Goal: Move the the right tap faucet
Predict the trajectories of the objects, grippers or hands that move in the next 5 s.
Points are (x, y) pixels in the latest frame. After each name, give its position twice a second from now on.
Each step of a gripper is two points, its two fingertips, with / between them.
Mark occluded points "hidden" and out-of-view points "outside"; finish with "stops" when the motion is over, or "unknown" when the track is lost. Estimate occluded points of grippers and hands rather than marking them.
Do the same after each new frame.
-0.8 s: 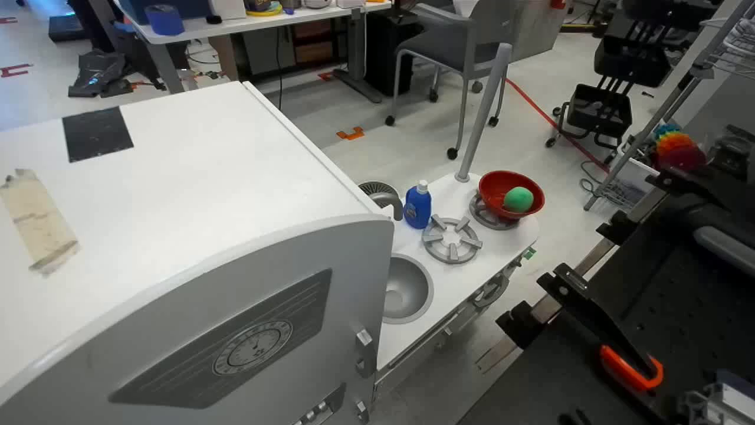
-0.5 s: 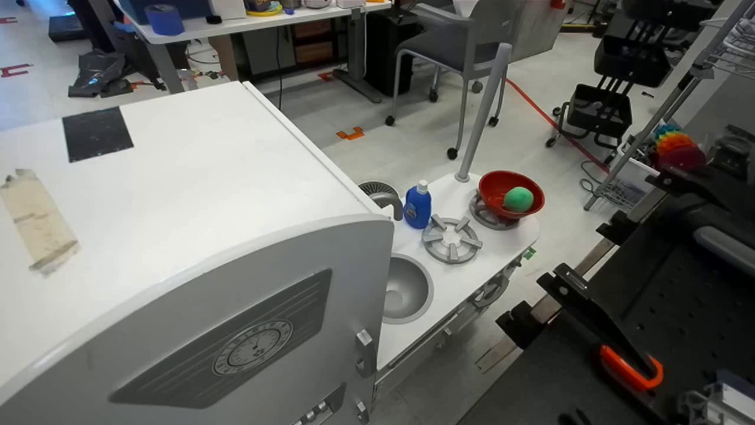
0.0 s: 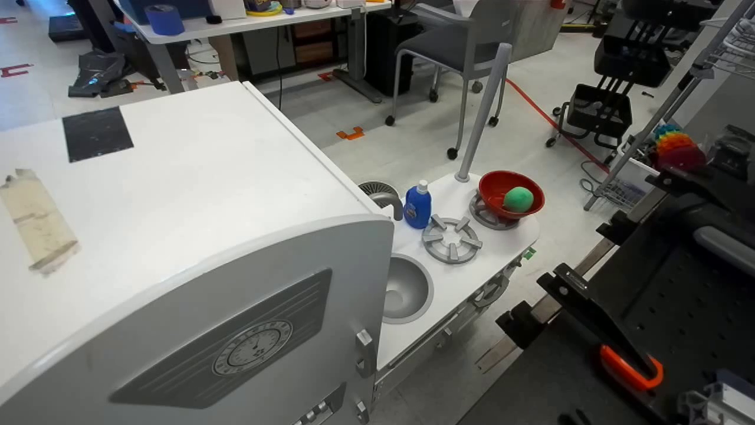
gripper: outside outside outside outside outside (469, 73)/(428, 102) (439, 128)/(409, 156) (410, 158)/(382, 184) (418, 179)/(393, 205) (409, 206)/(393, 234) (398, 206)/(389, 235)

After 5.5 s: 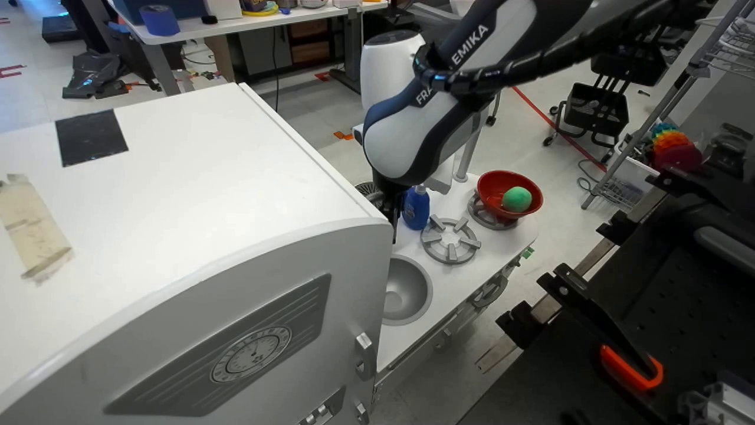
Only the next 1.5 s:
gripper: (399, 211)/(391, 241) (413, 244)/(406, 276) (422, 249)/(413, 282) (452, 205)/(431, 234)

